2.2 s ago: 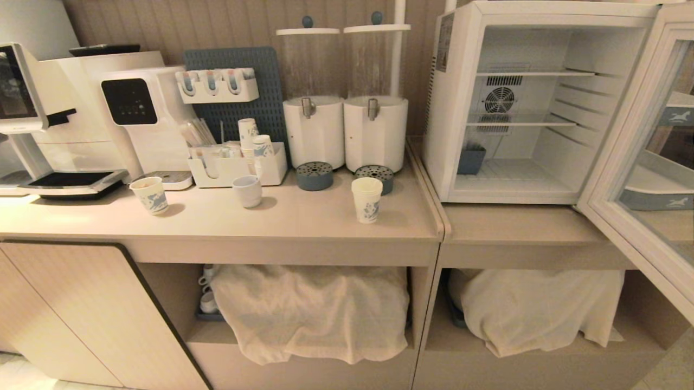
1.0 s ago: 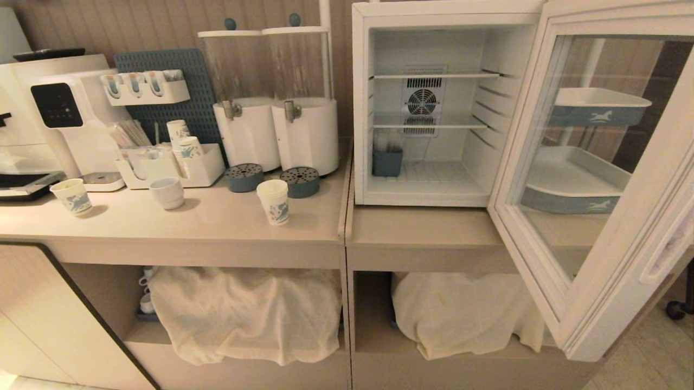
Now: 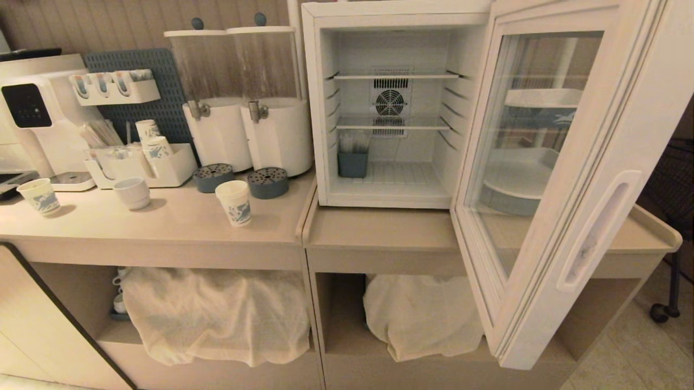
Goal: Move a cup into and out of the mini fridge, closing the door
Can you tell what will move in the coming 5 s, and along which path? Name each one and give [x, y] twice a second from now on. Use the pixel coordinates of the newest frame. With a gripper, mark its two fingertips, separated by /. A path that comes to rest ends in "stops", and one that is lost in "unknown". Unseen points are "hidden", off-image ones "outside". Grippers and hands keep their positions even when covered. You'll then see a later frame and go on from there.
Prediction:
white mini fridge door with glass window: [548, 151] [546, 151] [545, 151] [545, 151] [496, 144] [414, 131] [397, 118] stops
robot's right gripper: outside outside outside [656, 182]/[656, 182] [505, 220]/[505, 219] [421, 107]/[422, 107] [382, 129]/[383, 129] [393, 147]/[394, 147] [502, 98]/[503, 98] outside outside

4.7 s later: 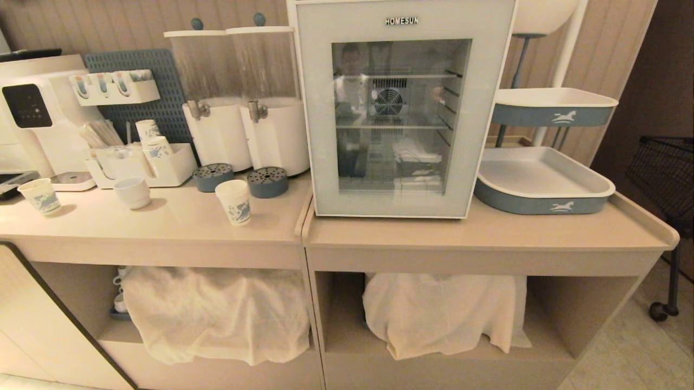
white mini fridge door with glass window: [398, 115] [398, 115] [398, 115] [397, 115] [406, 115] [449, 115] [496, 114] [542, 113] [580, 113] [618, 113] [647, 114]

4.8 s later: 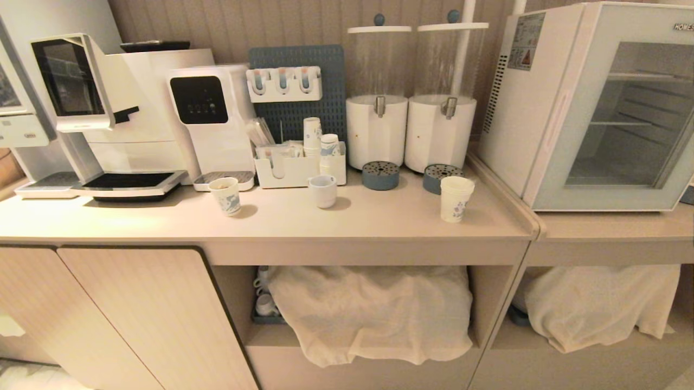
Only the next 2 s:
white mini fridge door with glass window: [640, 114] [658, 115] [676, 116] [683, 117] [683, 117]

